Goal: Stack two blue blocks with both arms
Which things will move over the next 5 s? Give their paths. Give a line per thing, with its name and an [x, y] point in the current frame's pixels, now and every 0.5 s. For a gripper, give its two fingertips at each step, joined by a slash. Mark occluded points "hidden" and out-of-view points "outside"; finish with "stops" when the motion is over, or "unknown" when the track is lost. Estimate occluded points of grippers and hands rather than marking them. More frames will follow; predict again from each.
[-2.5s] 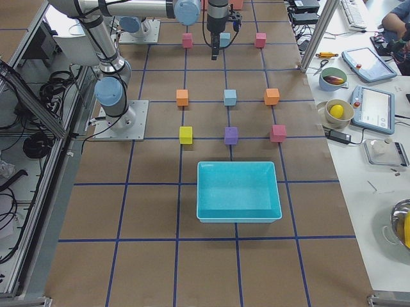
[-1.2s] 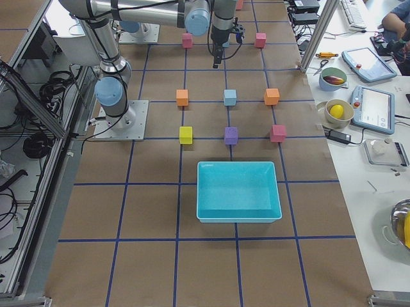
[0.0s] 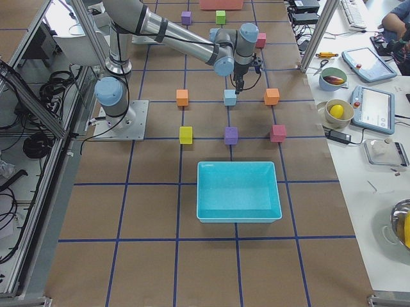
light blue block: [230, 97] [230, 97] [228, 98] [227, 99] [227, 100] [227, 100] [227, 100] [227, 100] [229, 100] [240, 87] [251, 74]
robot's right gripper: [235, 81]/[237, 93] [228, 88]/[229, 101] [235, 92]/[237, 103] [238, 98]/[238, 99] [245, 91]/[245, 94] [238, 87]/[237, 98] [232, 91]/[230, 103] [230, 93]/[227, 104] [231, 95]/[229, 102] [241, 86]/[241, 93] [251, 70]/[252, 77]

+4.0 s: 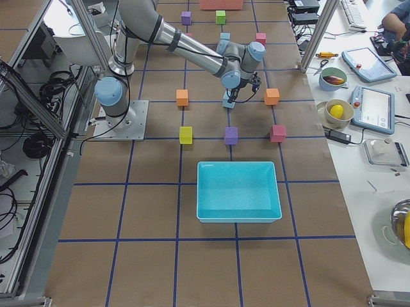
light blue block: [229, 100] [240, 87] [251, 74] [254, 69] [255, 66] stops
light blue block: [225, 40] hidden hidden hidden hidden hidden hidden [225, 40] [225, 40] [231, 40] [245, 40]
robot's left gripper: outside outside outside outside outside/[234, 7] [233, 10]/[235, 18] [230, 21]/[231, 28] [225, 30]/[225, 38] [224, 33]/[224, 41] [230, 33]/[230, 37] [244, 29]/[246, 33]
robot's right gripper: [231, 95]/[229, 102] [242, 86]/[241, 93] [252, 70]/[253, 76] [256, 62]/[257, 69] [255, 62]/[256, 68] [257, 60]/[258, 69] [258, 53]/[260, 64] [257, 55]/[259, 66] [249, 59]/[251, 72] [229, 60]/[230, 73] [220, 61]/[220, 73]

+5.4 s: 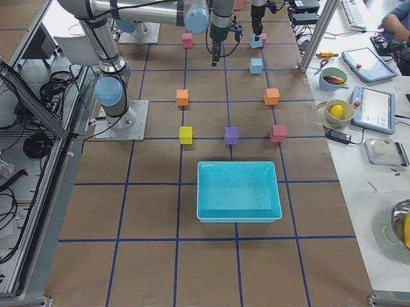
light blue block: [256, 41] [256, 46] [257, 51] [257, 54] [257, 55] [258, 55] [258, 55] stops
robot's left gripper: [257, 37]/[259, 41] [260, 45]/[262, 49] [258, 48]/[259, 52] [257, 50]/[259, 54] [256, 52]/[258, 56] [257, 52]/[259, 56] [258, 50]/[260, 55] [258, 53]/[260, 57] [257, 52]/[260, 60] [258, 34]/[261, 42] outside/[244, 1]
robot's right gripper: [213, 52]/[213, 64] [212, 45]/[211, 58] [215, 37]/[214, 51] [217, 46]/[216, 60] [217, 48]/[215, 62] [217, 50]/[215, 64] [216, 50]/[214, 63] stops

